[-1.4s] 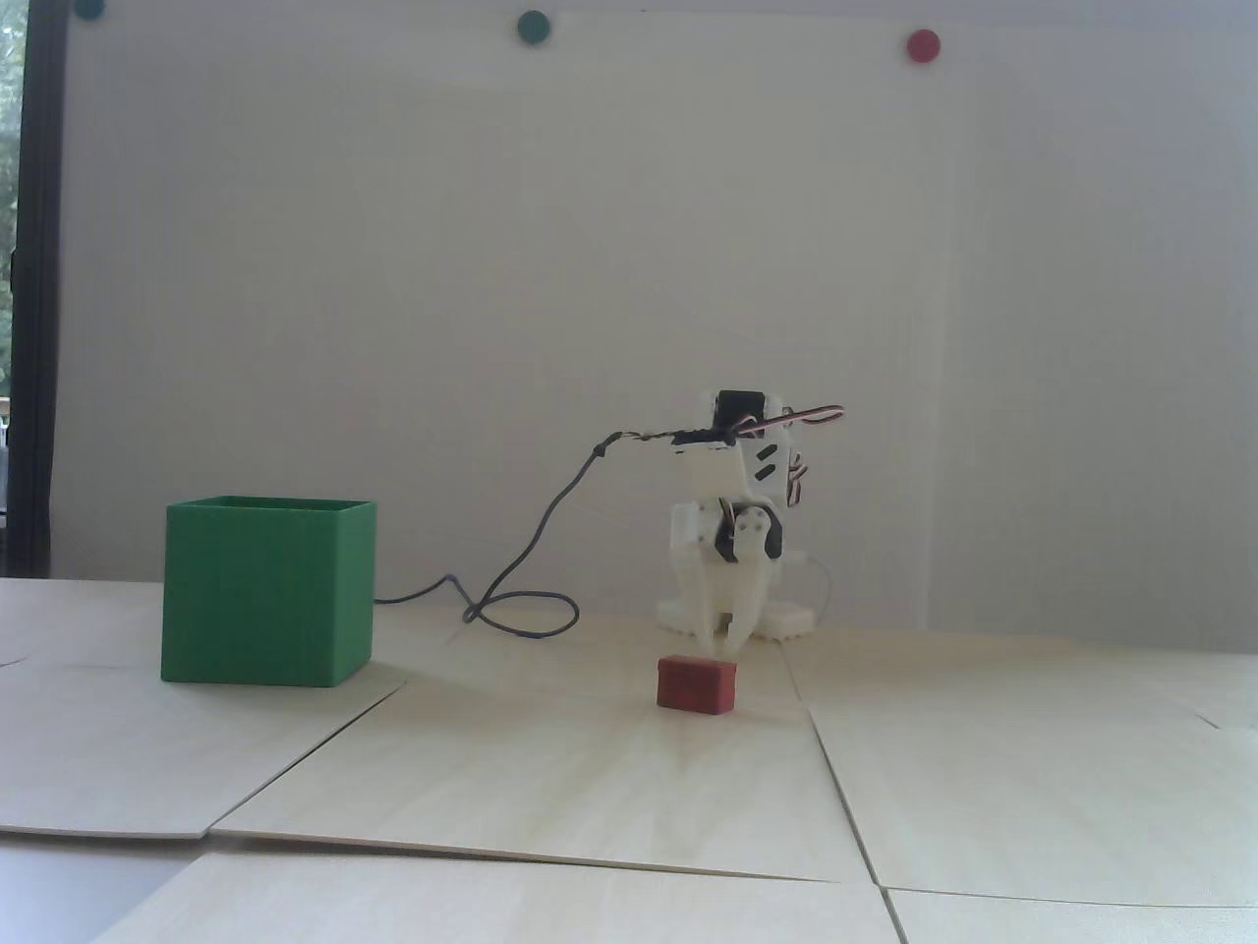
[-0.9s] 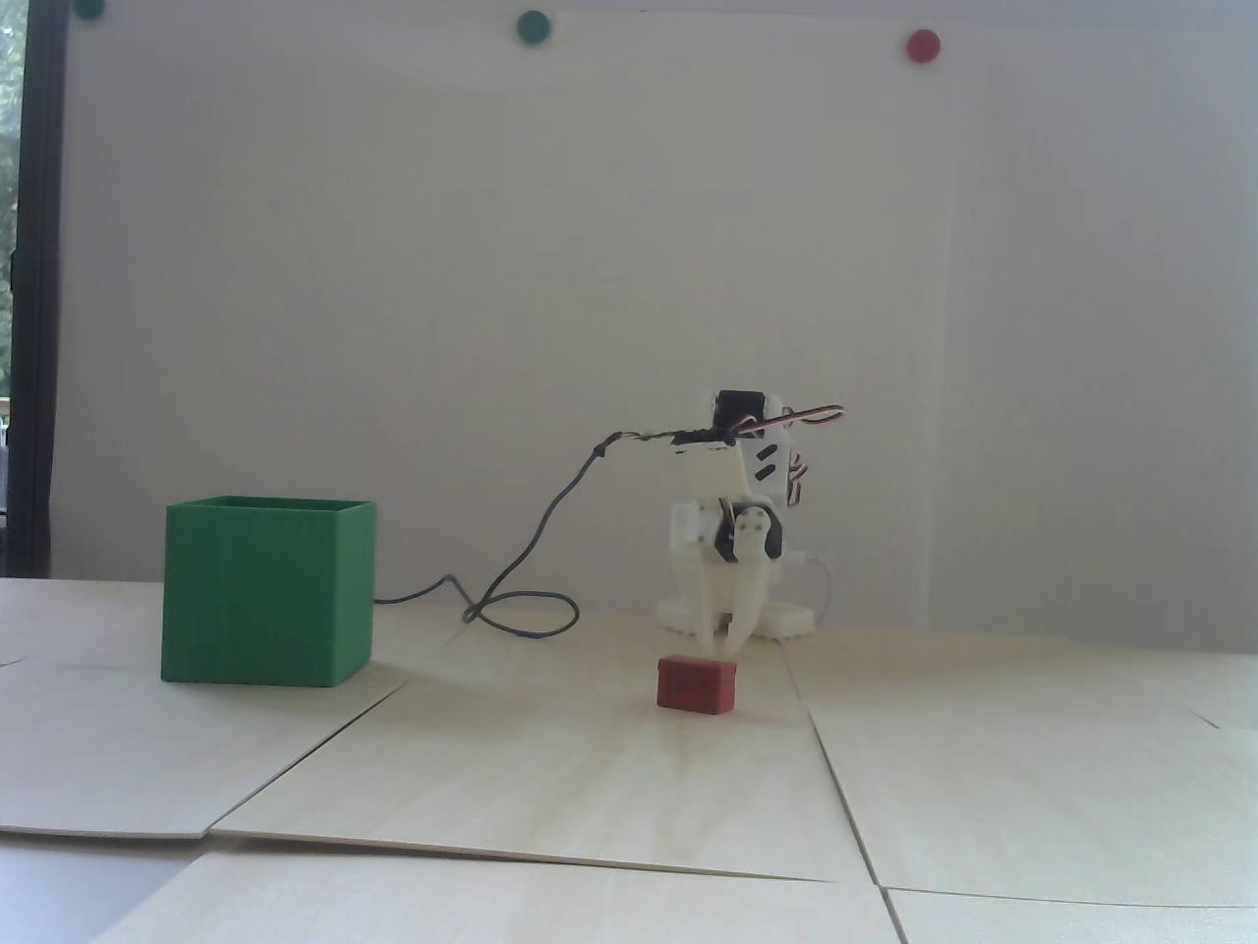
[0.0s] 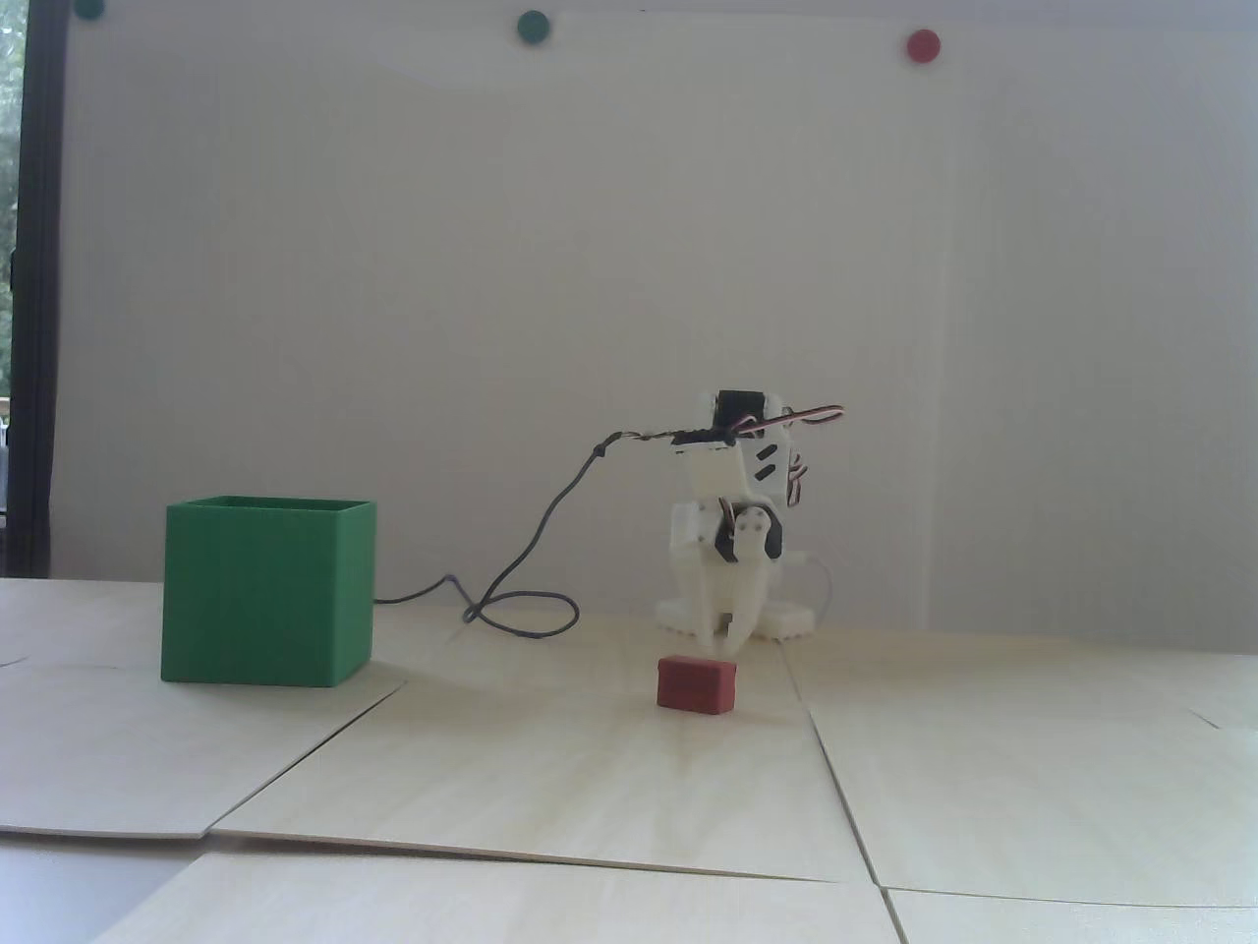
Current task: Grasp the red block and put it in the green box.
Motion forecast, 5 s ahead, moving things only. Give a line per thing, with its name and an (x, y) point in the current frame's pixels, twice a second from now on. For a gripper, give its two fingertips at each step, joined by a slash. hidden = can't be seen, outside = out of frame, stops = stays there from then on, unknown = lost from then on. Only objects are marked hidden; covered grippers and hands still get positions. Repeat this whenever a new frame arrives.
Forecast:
gripper: (715, 646)/(715, 646) (715, 646)/(715, 646) (715, 646)/(715, 646) (715, 646)/(715, 646) (715, 646)/(715, 646) (750, 573)/(760, 572) (763, 486)/(775, 485) (739, 550)/(767, 549) (690, 607)/(723, 608) (690, 607)/(724, 609) (690, 637)/(743, 640)

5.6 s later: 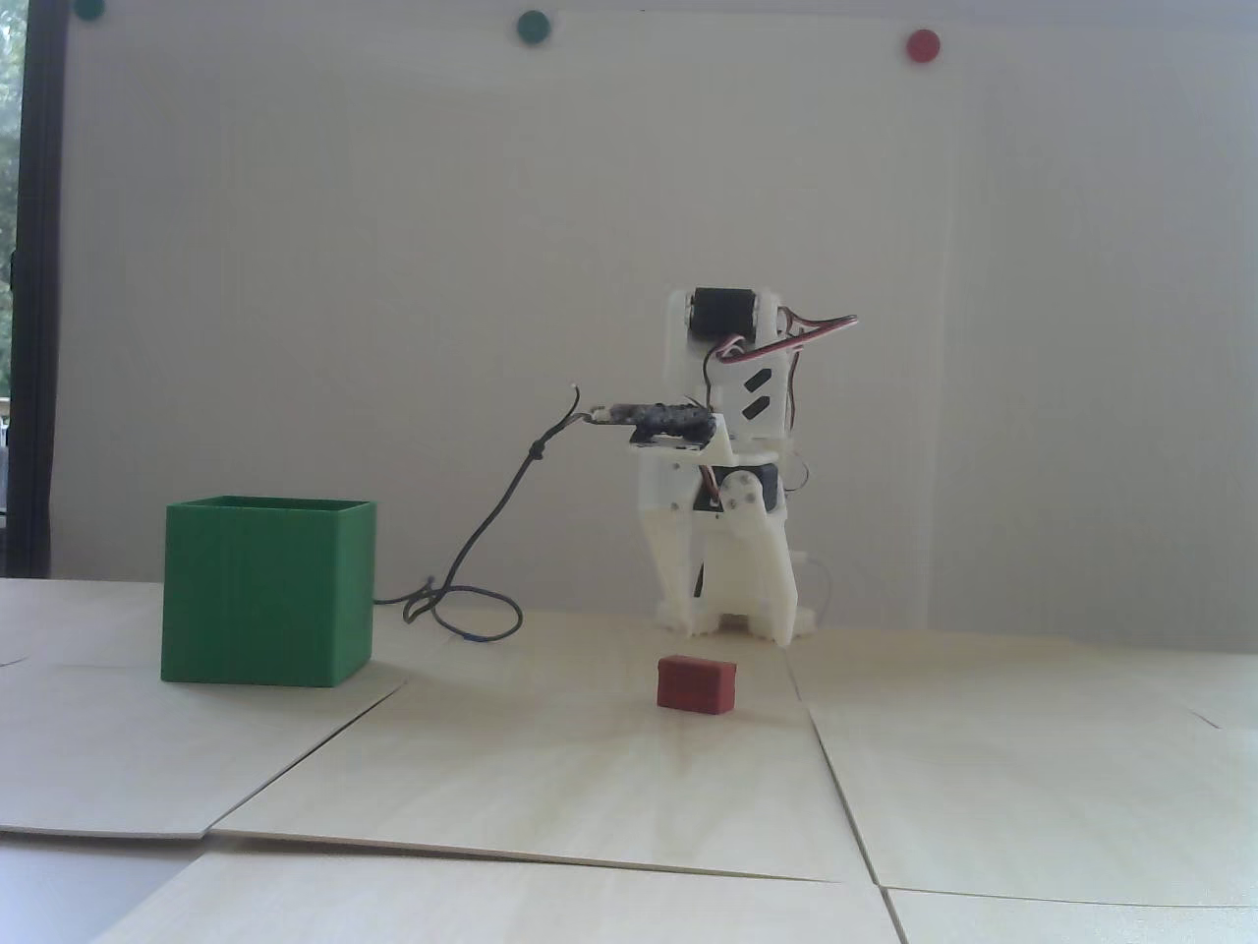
red block: (696, 684) (696, 684) (696, 684) (696, 684) (696, 684) (696, 684) (696, 684) (696, 684) (694, 684) (691, 683) (687, 634)
gripper: (711, 637)/(763, 642) (689, 635)/(739, 640) (675, 634)/(726, 639) (674, 615)/(725, 619) (678, 618)/(728, 623) (671, 618)/(723, 621) (670, 644)/(722, 648) (670, 644)/(722, 648) (671, 692)/(722, 698) (671, 691)/(704, 695) (670, 669)/(703, 672)

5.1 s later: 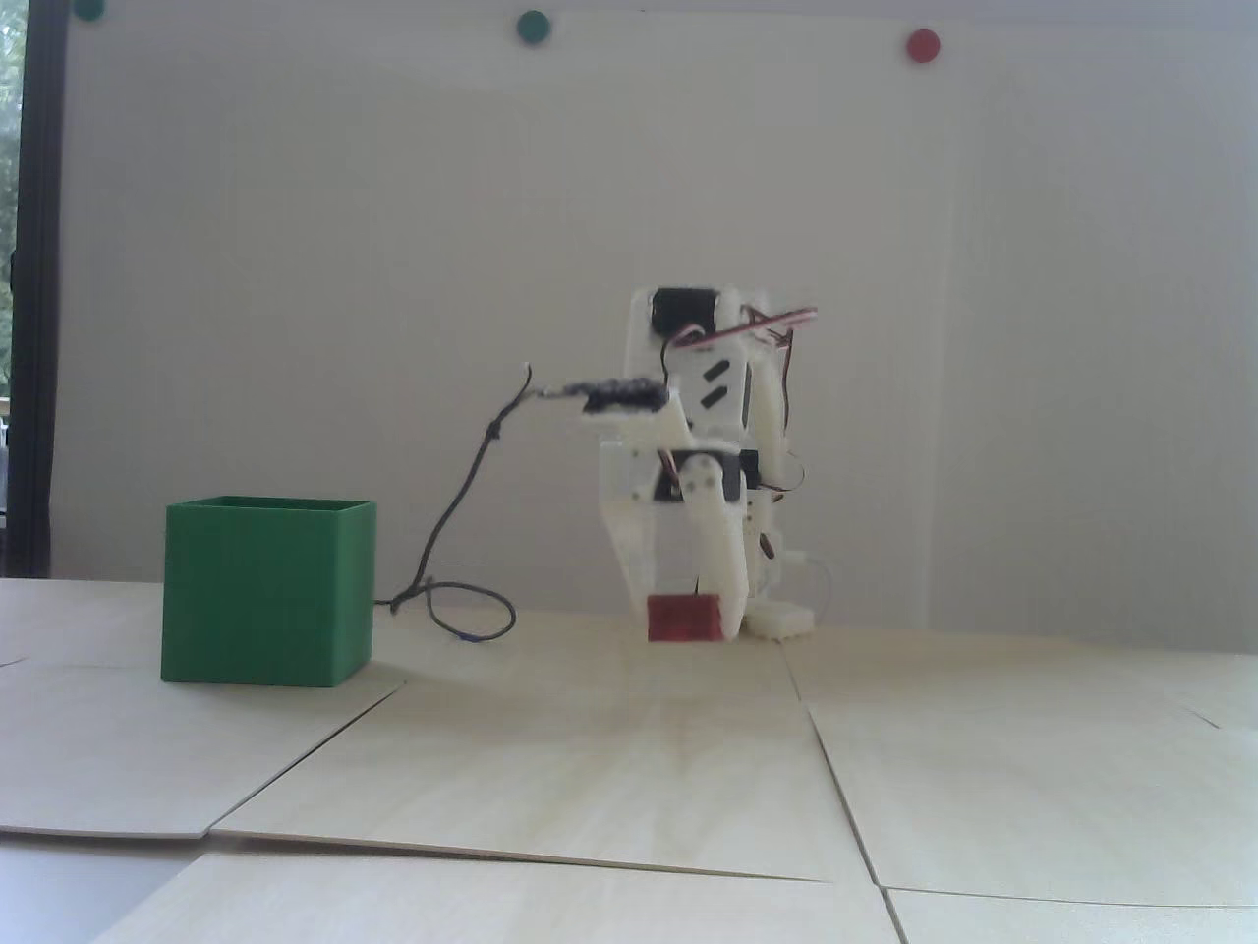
red block: (686, 618) (532, 354) (352, 315) (257, 404) (256, 406) (266, 407) (273, 422) (288, 489) hidden hidden hidden
gripper: (670, 615)/(703, 617) (522, 316)/(546, 309) (324, 341)/(338, 333) (250, 402)/(258, 395) (250, 402)/(259, 394) (264, 403)/(276, 395) (267, 415)/(277, 408) (286, 490)/(296, 485) (286, 489)/(305, 481) (347, 428)/(376, 415) (550, 522)/(551, 521)

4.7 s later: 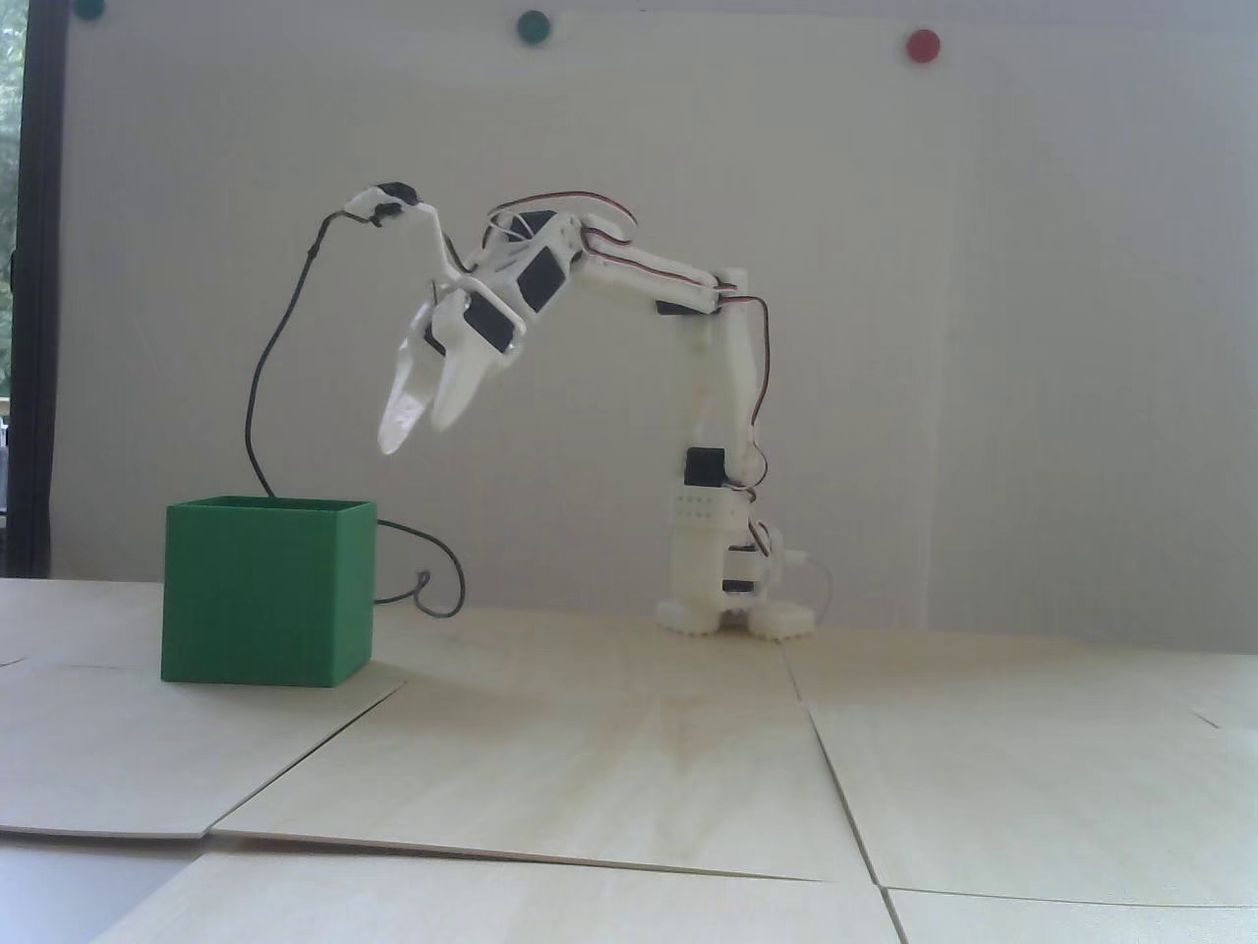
gripper: (411, 451)/(435, 443) (638, 559)/(639, 559) (713, 634)/(713, 634) (722, 651)/(723, 651) stops

